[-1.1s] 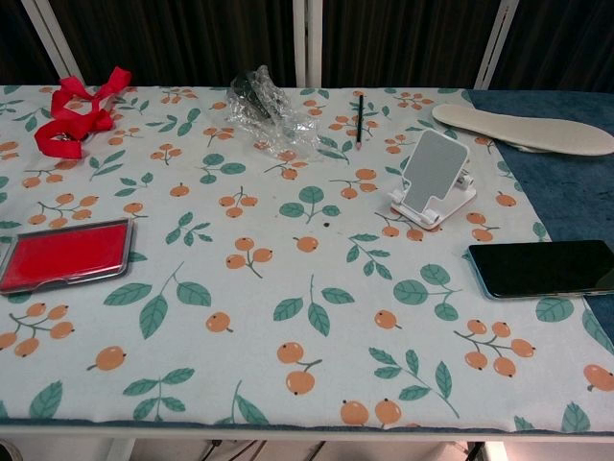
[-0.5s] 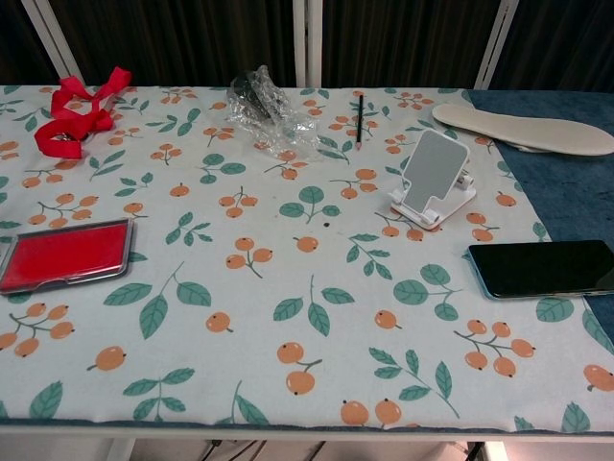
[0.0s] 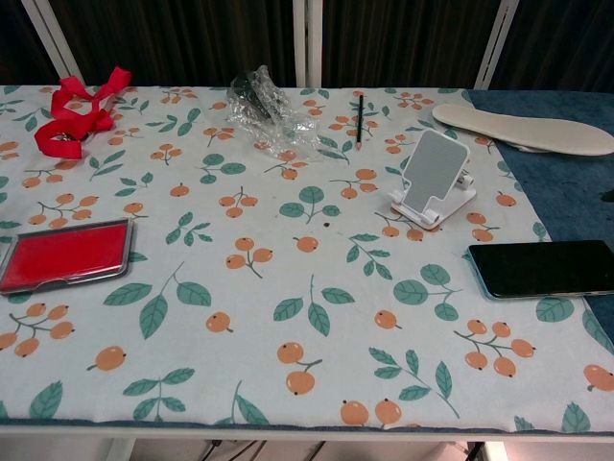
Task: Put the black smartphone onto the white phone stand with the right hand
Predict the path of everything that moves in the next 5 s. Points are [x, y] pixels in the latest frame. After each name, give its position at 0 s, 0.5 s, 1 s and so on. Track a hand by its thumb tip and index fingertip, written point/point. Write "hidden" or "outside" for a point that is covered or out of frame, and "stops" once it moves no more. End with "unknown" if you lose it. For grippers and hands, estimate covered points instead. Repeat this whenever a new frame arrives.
black smartphone: [548, 269] [548, 269] [548, 269] [548, 269] [548, 269] [559, 260] [570, 248] [581, 166] [552, 58] [496, 56] [468, 86]
right robot hand: [612, 293]/[602, 198] [607, 303]/[542, 208] [597, 303]/[544, 239] [592, 301]/[542, 238] [590, 300]/[541, 240] [606, 288]/[555, 231] [612, 275]/[568, 221] [612, 189]/[583, 132] [596, 64]/[554, 16] [558, 37]/[485, 12] [529, 63]/[451, 43]

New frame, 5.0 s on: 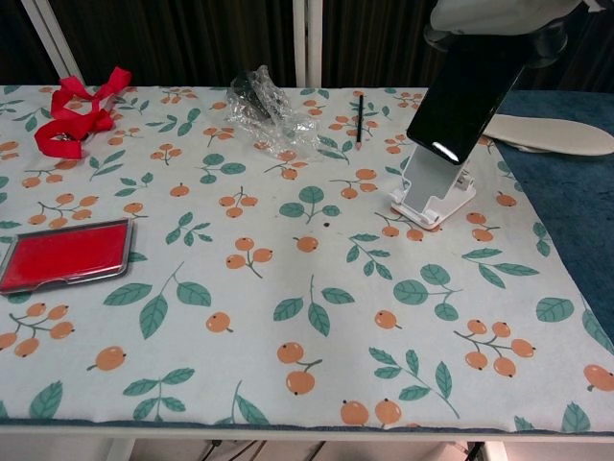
black smartphone: [468, 86] [456, 119] [452, 129] [448, 139] [447, 153] [441, 159] [439, 160] [441, 160] stops
right robot hand: [529, 63]/[451, 43] [508, 91]/[439, 77] [496, 105]/[430, 88] [490, 119]/[425, 100] [486, 137]/[424, 116] [479, 145]/[418, 124] [478, 147]/[416, 126] [481, 146]/[417, 124] [488, 144]/[409, 105] [492, 127]/[390, 70] [494, 108]/[383, 53]

